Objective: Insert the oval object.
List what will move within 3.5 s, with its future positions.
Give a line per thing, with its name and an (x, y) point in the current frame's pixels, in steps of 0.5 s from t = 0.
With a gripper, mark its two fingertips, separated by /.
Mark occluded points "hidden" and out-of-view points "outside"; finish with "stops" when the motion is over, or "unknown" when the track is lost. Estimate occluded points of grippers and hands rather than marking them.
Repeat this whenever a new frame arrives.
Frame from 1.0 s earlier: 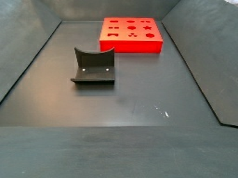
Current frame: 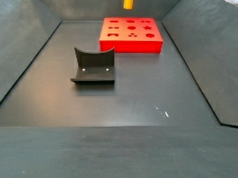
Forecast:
yellow oval peg: (128, 2) (131, 4) (130, 9) (131, 11) (131, 11) (132, 14) (132, 16) (133, 19)
robot gripper: outside outside (126, 3)/(136, 3) (127, 5)/(137, 5) (126, 8)/(137, 8) (127, 11)/(137, 11) (128, 14)/(138, 14) (128, 17)/(138, 17)

